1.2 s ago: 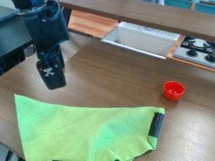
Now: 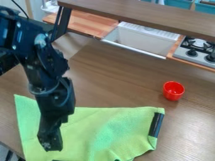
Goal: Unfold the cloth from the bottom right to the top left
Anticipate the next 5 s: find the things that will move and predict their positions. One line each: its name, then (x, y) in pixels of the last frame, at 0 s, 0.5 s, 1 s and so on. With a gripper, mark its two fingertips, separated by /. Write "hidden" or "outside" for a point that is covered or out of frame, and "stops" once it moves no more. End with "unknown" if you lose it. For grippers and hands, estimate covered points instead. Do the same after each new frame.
green cloth: (84, 132) (84, 132) (84, 132) (84, 132) (84, 132) (84, 126) (85, 117) (86, 110) (87, 109) (88, 107) (88, 106)
black robot gripper: (54, 151)/(56, 140) (52, 160)/(56, 160) (59, 160)/(62, 160) (63, 160)/(64, 160) (62, 160)/(63, 160) (71, 110)/(72, 107) (76, 82)/(77, 79) (77, 67)/(78, 64) (75, 64)/(76, 61) (74, 61)/(75, 58) (78, 56)/(79, 54)

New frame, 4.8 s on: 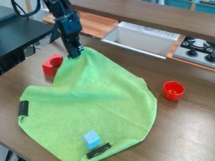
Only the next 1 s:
black robot gripper: (76, 57)/(77, 54) (81, 55)/(83, 53) (88, 57)/(87, 49)

